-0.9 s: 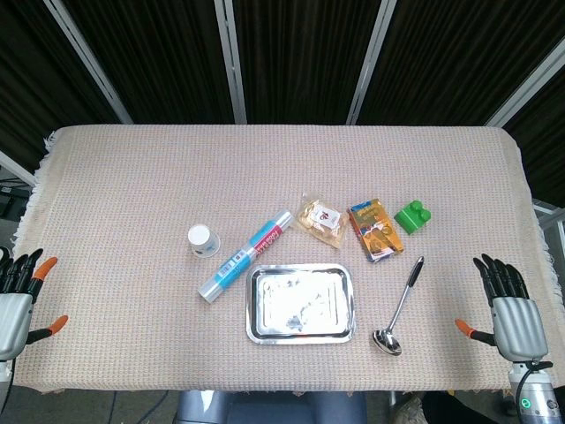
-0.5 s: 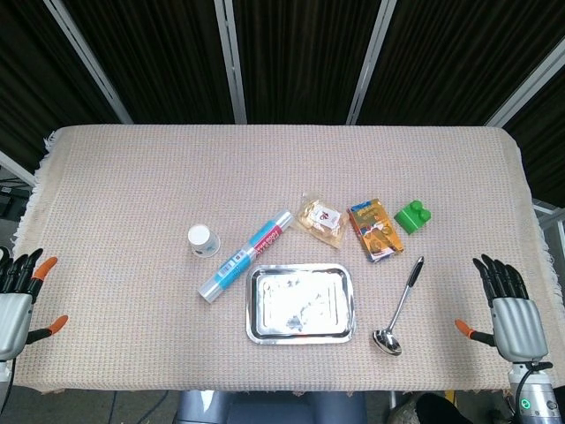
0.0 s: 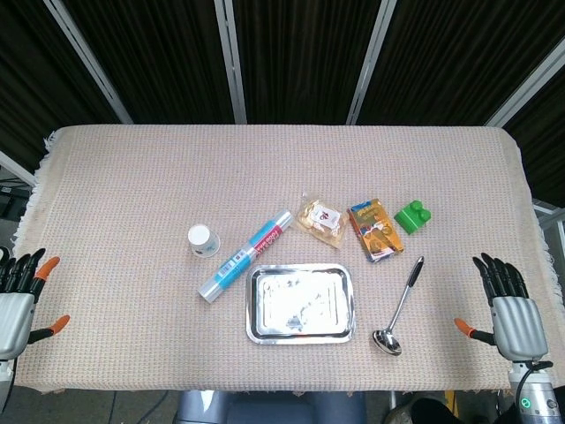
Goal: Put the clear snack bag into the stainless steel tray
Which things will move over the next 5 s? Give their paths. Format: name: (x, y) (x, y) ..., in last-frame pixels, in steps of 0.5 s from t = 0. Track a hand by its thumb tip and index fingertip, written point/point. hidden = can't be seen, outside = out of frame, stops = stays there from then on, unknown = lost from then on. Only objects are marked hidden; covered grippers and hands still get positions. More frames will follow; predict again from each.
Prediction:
clear snack bag: (321, 221) (321, 221) (321, 221) (321, 221) (321, 221) (321, 221) (320, 223) (309, 231) (301, 258) (296, 302) (298, 302)
right robot hand: (456, 320)/(473, 258) (433, 308)/(444, 245) (390, 287)/(386, 223) (333, 262)/(320, 201) (324, 247)/(312, 192) (327, 245)/(317, 196) (325, 242)/(319, 205) (315, 246)/(308, 213) (309, 273)/(296, 237) (307, 316)/(282, 272) (330, 299)/(304, 243)

